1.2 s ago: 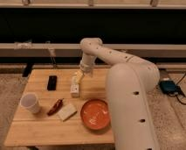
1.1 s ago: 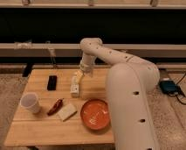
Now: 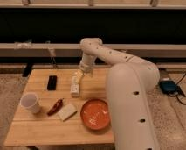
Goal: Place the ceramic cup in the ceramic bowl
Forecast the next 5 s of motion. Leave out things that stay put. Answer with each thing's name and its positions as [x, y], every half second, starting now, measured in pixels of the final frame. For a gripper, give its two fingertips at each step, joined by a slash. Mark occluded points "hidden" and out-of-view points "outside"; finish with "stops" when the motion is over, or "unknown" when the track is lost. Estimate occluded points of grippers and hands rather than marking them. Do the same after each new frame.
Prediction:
white cup: [30, 103] [30, 103] [30, 103] [30, 103] [30, 103] [30, 103] [30, 103] [30, 103] [30, 103] [36, 99] [44, 92]
robot's right gripper: [76, 85]/[89, 78] [76, 85]/[89, 78] [76, 85]/[89, 78] [70, 87]/[82, 77] [56, 99]/[65, 83] [39, 114]/[42, 93] [28, 120]/[26, 99] [27, 121]/[25, 101] [28, 120]/[27, 109] [30, 111]/[30, 110] [41, 95]/[42, 94]

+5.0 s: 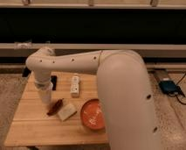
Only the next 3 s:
white cup: [44, 92] [65, 90] [83, 93] [94, 97] [92, 104] [91, 107] [91, 108]
robot's right gripper: [41, 95]/[42, 94] [62, 92]/[62, 90] [82, 94]/[82, 93] [93, 99]/[93, 98] [88, 112]/[91, 100] [87, 117]/[91, 97] [88, 113]/[93, 92]

